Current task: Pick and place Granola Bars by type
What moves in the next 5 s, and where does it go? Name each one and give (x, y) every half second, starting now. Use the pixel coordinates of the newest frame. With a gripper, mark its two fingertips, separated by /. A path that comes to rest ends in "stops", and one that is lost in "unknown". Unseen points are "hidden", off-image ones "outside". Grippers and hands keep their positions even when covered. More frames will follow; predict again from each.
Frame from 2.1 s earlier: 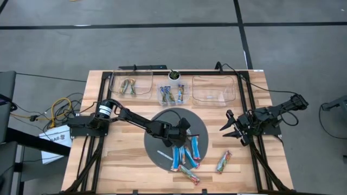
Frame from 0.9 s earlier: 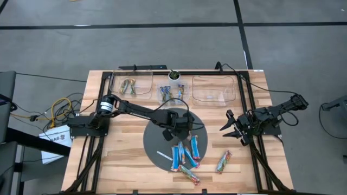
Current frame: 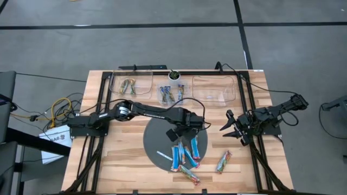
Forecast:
green and orange granola bar: (188, 133) (186, 133) (186, 133) (185, 133) (184, 133) (179, 132) (173, 130) (161, 122) (151, 112) hidden hidden
robot's left gripper: (186, 129)/(183, 132) (185, 126)/(182, 129) (186, 126)/(182, 128) (185, 126)/(183, 127) (184, 127)/(184, 127) (176, 127)/(176, 127) (170, 126)/(170, 126) (159, 121)/(159, 121) (146, 103)/(146, 103) (132, 83)/(132, 83) (126, 76)/(126, 76)

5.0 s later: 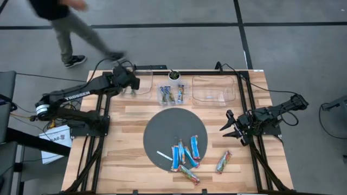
robot's left gripper: (126, 76)/(126, 76) (128, 79)/(128, 79) (127, 83)/(127, 83) (128, 87)/(128, 87) (127, 87)/(128, 87) (127, 83)/(130, 84) (140, 84)/(142, 86) (153, 119)/(153, 122) (157, 145)/(156, 148) (164, 146)/(164, 150) (163, 147)/(164, 150)

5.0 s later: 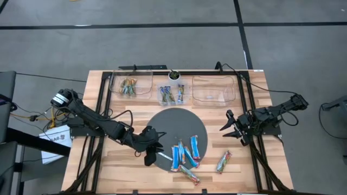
robot's left gripper: (163, 147)/(164, 150) (164, 140)/(166, 142) (167, 138)/(169, 141) (174, 144)/(176, 146) (178, 149)/(181, 151) (179, 145)/(181, 148) (178, 145)/(181, 148) (174, 153)/(180, 157) (171, 155)/(177, 159) (171, 154)/(177, 158) (173, 155)/(175, 157)

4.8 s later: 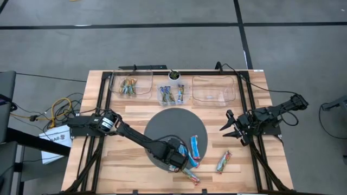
blue granola bar: (175, 159) (175, 158) hidden hidden (165, 144) (153, 100) hidden (133, 83) (132, 81) (134, 82) hidden
robot's left gripper: (172, 155)/(176, 157) (174, 155)/(175, 156) (175, 154)/(175, 154) (172, 144)/(173, 144) (163, 124)/(163, 124) (150, 97)/(150, 97) (139, 89)/(139, 89) (133, 80)/(133, 80) (133, 78)/(133, 78) (131, 80)/(131, 80) (134, 84)/(134, 84)

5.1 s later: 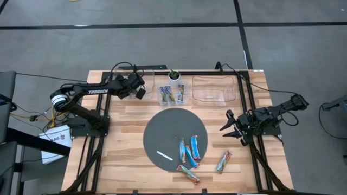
robot's left gripper: (133, 85)/(133, 85) (133, 84)/(134, 85) (133, 82)/(136, 84) (136, 79)/(139, 81) (155, 100)/(157, 104) (161, 126)/(160, 130) (167, 137)/(165, 139) (181, 148)/(178, 149) (185, 151)/(180, 152) stops

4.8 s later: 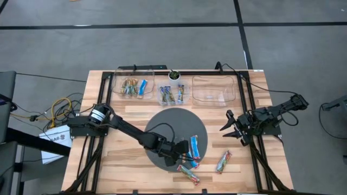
robot's left gripper: (185, 150)/(180, 151) (185, 151)/(180, 151) (184, 151)/(181, 152) (182, 148)/(182, 148) (183, 145)/(182, 145) (177, 128)/(177, 128) (159, 104)/(159, 104) (135, 85)/(135, 85) (132, 79)/(132, 79) (137, 81)/(137, 81) (137, 83)/(137, 83)

